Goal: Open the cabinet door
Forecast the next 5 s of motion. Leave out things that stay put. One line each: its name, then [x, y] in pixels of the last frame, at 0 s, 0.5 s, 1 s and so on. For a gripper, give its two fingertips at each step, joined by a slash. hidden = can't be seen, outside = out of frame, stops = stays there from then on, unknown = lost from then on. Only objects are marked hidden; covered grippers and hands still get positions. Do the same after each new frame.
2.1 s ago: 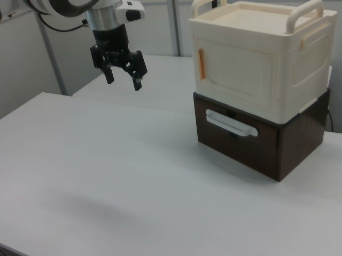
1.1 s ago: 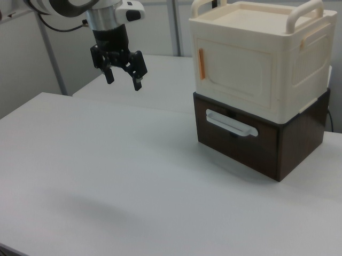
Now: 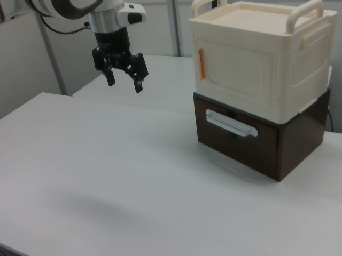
gripper: [139, 91]/[114, 85] [146, 89]/[121, 84] [163, 75]/[142, 72] [177, 59]/[163, 56] [192, 57]/[178, 53] [200, 57]/[188, 53] [204, 57]/[192, 53] [207, 53]/[195, 49] [208, 55]/[195, 52] [204, 55]/[198, 53] [202, 54]/[198, 53]

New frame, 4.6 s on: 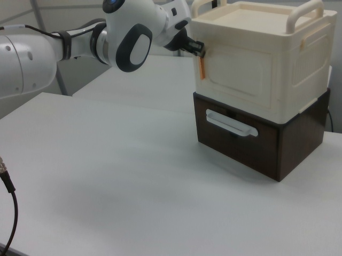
cream cabinet door with copper handle: [235, 73] [234, 73] [234, 73] [232, 74] [230, 76] [227, 80] [225, 84] [224, 88] [228, 91] [232, 94] [235, 97]
gripper: [203, 54]/[198, 53] [202, 54]/[198, 53] [202, 55]/[198, 54] [195, 64]/[191, 63] [191, 72]/[186, 71] [185, 80]/[180, 79] [183, 91]/[176, 90] [187, 101]/[179, 99] [203, 111]/[192, 109] [225, 114]/[191, 107] [220, 108]/[184, 100]

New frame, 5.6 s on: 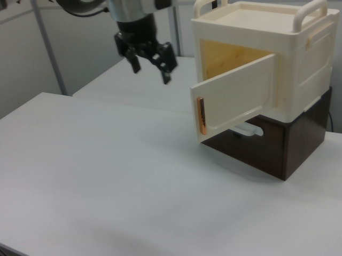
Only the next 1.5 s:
gripper: [169, 82]/[141, 72] [135, 78]/[111, 68] [136, 85]/[113, 80] [141, 86]/[117, 82]

